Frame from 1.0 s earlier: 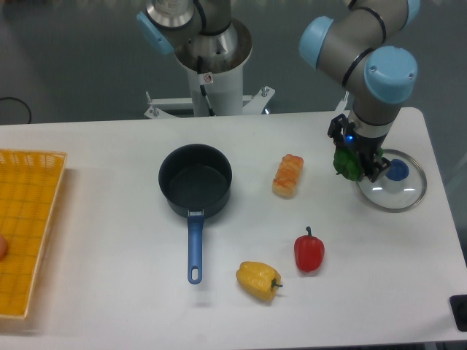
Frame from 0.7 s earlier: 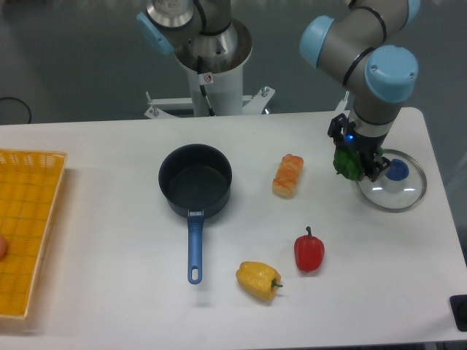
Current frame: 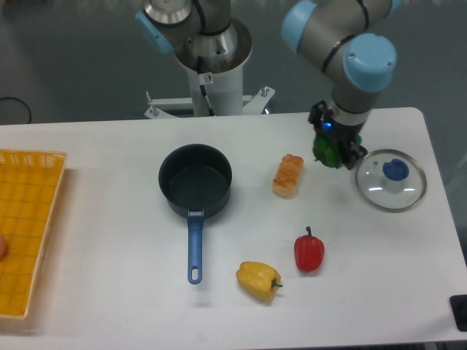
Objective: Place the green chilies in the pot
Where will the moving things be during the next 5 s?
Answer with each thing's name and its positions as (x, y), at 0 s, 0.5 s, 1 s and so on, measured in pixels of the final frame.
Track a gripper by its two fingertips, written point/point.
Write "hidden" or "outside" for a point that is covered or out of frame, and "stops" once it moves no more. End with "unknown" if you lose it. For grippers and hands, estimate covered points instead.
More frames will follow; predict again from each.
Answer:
green bell pepper: (334, 149) (298, 142) (258, 141) (225, 138) (210, 149) (207, 163) (203, 170) (200, 176) (205, 182) stops
gripper: (335, 163)/(318, 145) (297, 156)/(282, 137) (261, 159)/(243, 142) (226, 155)/(207, 140) (215, 165)/(197, 150) (211, 187)/(194, 172) (203, 196)/(187, 181) (203, 197)/(182, 179) (204, 198)/(180, 177) (209, 197)/(182, 175) (242, 196)/(212, 174)

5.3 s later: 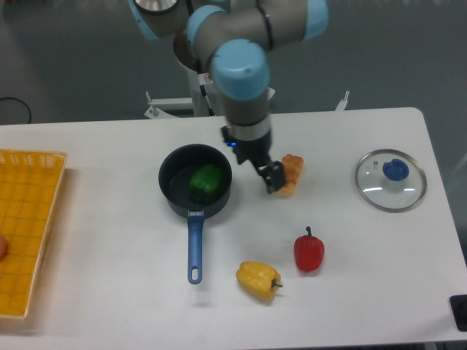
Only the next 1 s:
gripper: (272, 188)/(242, 163) (302, 199)/(278, 169) (327, 208)/(305, 176)

